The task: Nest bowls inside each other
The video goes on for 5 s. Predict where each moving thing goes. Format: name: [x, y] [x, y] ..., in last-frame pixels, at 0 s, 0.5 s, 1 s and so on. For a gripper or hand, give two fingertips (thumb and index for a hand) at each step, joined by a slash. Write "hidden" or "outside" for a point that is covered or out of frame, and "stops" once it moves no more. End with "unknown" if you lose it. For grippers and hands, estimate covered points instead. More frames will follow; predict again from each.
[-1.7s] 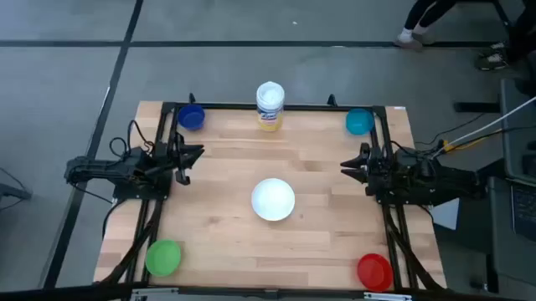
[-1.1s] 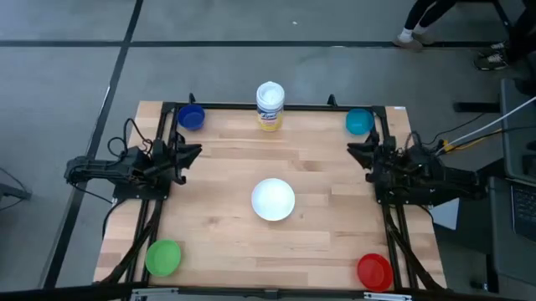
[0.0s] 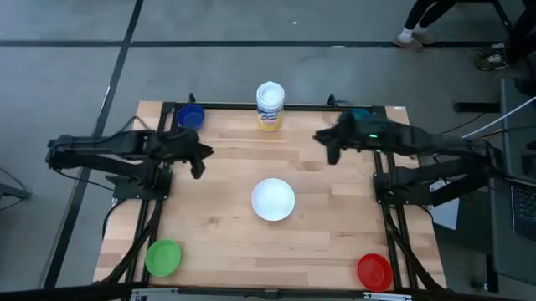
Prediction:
teal bowl: [359, 121] [359, 121] [359, 121] [359, 121] [359, 121] [359, 121] [359, 121] [359, 121] [358, 123] [348, 124] [313, 125]
robot's left gripper: [214, 150]/[216, 153] [223, 154]/[225, 157] [210, 134]/[212, 138] [210, 138]/[213, 142] [211, 140]/[213, 144] stops
robot's right gripper: [312, 138]/[315, 135] [300, 162]/[303, 156] [352, 127]/[358, 124] [348, 132]/[354, 130] [345, 127]/[353, 126] [345, 132]/[353, 131] [347, 117]/[355, 115] [342, 127]/[350, 126] [342, 128]/[348, 127] [340, 130]/[340, 130] [304, 104]/[304, 104]

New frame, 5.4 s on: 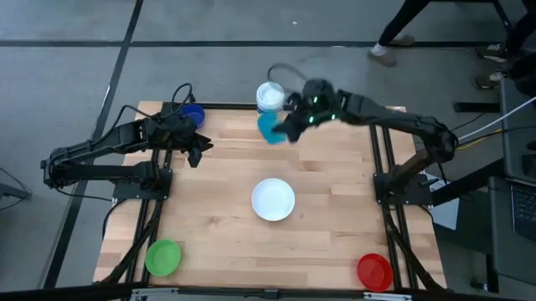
teal bowl: [272, 127] [266, 193] [275, 194] [280, 192] stops
robot's right gripper: [271, 132]/[271, 132] [263, 199]/[263, 199] [268, 201]/[268, 201] [276, 194]/[276, 194] [265, 201]/[268, 194] [289, 230]/[289, 222] [358, 256]/[356, 243] [370, 270]/[370, 259] [361, 261]/[362, 250] [360, 262]/[360, 251] [364, 260]/[364, 250]

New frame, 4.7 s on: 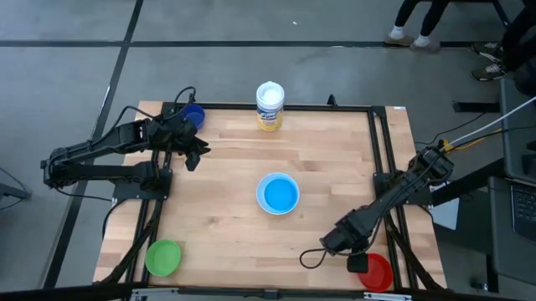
red bowl: [374, 272] [368, 269] [333, 235] [298, 202] [284, 189] [285, 190] [281, 191] [279, 194] [278, 197] stops
human hand: outside outside outside [534, 263]/[519, 260] [532, 255]/[515, 253] [529, 242]/[508, 241] stops
robot's right gripper: [361, 261]/[362, 250] [363, 257]/[363, 249] [331, 238]/[331, 238] [293, 182]/[294, 182] [291, 190]/[291, 190] [295, 185]/[295, 184] [284, 180]/[288, 176] [282, 176]/[286, 172] [283, 182]/[283, 182] [286, 179]/[286, 179] [274, 173]/[276, 171]

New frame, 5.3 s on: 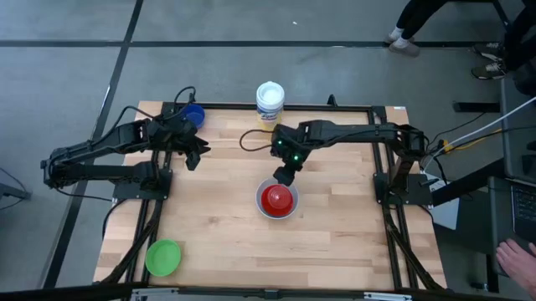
green bowl: [163, 258] [163, 258] [163, 258] [163, 258] [163, 258] [163, 258] [163, 258] [163, 258] [163, 258] [163, 258] [183, 253]
robot's left gripper: [209, 144]/[211, 149] [209, 144]/[211, 149] [209, 144]/[211, 149] [208, 144]/[211, 149] [208, 144]/[211, 149] [205, 153]/[207, 158] [184, 209]/[183, 213] [176, 229]/[175, 237] [171, 240]/[170, 249] [174, 237]/[173, 247] [186, 240]/[186, 240]
robot's right gripper: [280, 184]/[284, 178] [280, 191]/[283, 186] [280, 186]/[280, 186] [284, 182]/[284, 182] [279, 186]/[283, 180] [245, 173]/[246, 169] [243, 152]/[243, 146] stops

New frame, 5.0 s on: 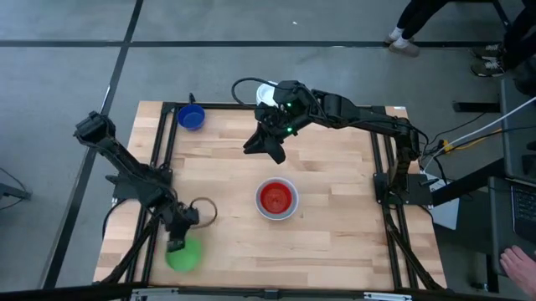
green bowl: [183, 253] [229, 192] [248, 193] [267, 194] [271, 193] [272, 196] [276, 197] stops
robot's left gripper: [186, 240]/[186, 240] [225, 182]/[225, 182] [254, 161]/[254, 161] [267, 181]/[267, 181] [269, 180]/[269, 180] [269, 182]/[270, 183] [277, 176]/[279, 182] [235, 138]/[239, 145] [202, 125]/[207, 131] [195, 124]/[201, 129] [197, 127]/[202, 132]
robot's right gripper: [245, 152]/[245, 148] [247, 135]/[246, 129] [303, 90]/[305, 81] [313, 99]/[315, 92] [314, 99]/[315, 91] [314, 98]/[315, 91] [313, 99]/[315, 90] [313, 103]/[315, 94] [313, 103]/[314, 93] [313, 98]/[314, 89] [313, 93]/[314, 85]

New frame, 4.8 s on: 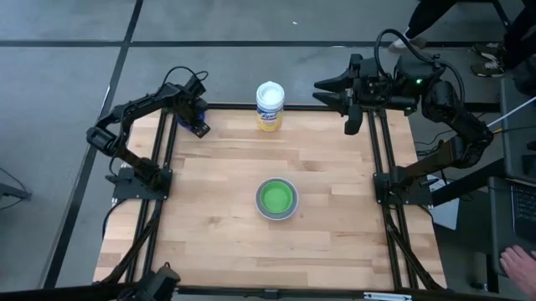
dark blue bowl: [191, 117] [188, 116] [187, 115] [187, 117] [187, 117] [187, 118] [205, 119] [228, 121] [247, 143] [264, 170] [278, 191]
robot's left gripper: [195, 127]/[201, 132] [198, 126]/[203, 132] [197, 126]/[200, 129] [194, 122]/[198, 127] [193, 122]/[198, 126] [195, 124]/[199, 128] [197, 128]/[197, 128] [224, 121]/[224, 121] [250, 179]/[250, 179] [266, 204]/[266, 204] [268, 198]/[268, 198]

